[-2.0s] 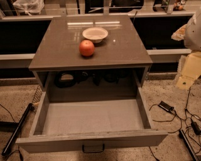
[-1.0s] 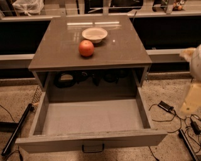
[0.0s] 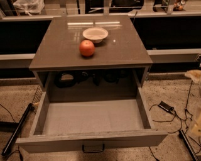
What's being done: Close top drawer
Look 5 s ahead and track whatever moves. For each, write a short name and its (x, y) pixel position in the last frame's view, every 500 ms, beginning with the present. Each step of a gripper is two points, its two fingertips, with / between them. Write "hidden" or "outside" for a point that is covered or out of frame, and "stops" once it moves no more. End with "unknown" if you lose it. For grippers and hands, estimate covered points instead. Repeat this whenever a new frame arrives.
robot gripper with yellow fingers: (185, 74)/(193, 133) outside outside outside (176, 117)/(182, 123) (173, 123)/(178, 130) (161, 143)/(165, 148) outside outside (148, 154)/(145, 158) (134, 144)/(132, 150)

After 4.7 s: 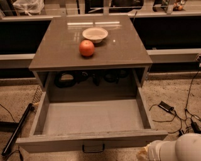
grey drawer with black handle: (92, 113) (92, 112) (92, 109) (92, 104) (92, 99) (92, 99) (92, 99) (92, 99) (92, 99) (92, 96) (92, 91)
robot gripper with yellow fingers: (142, 148)/(137, 155) (130, 141)/(129, 147) (125, 132)/(124, 137) (121, 121)/(121, 126) (117, 110)/(116, 115) (117, 110)/(116, 115) (119, 113)/(119, 118) (122, 118)/(121, 123) (120, 118)/(119, 122) (117, 113)/(116, 118) (111, 105)/(110, 109)

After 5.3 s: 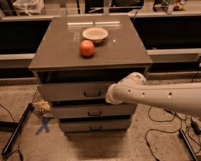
robot gripper with yellow fingers: (106, 95)/(106, 99) (106, 94)/(105, 98) (104, 91)/(104, 95) (104, 90)/(103, 93) stops

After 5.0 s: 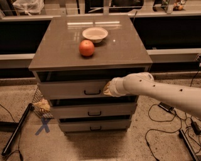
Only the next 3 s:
robot gripper with yellow fingers: (104, 90)/(104, 93) (104, 90)/(104, 93) (104, 90)/(104, 93) (104, 90)/(104, 93) (109, 88)/(109, 92) (117, 86)/(117, 90) (125, 84)/(126, 88)

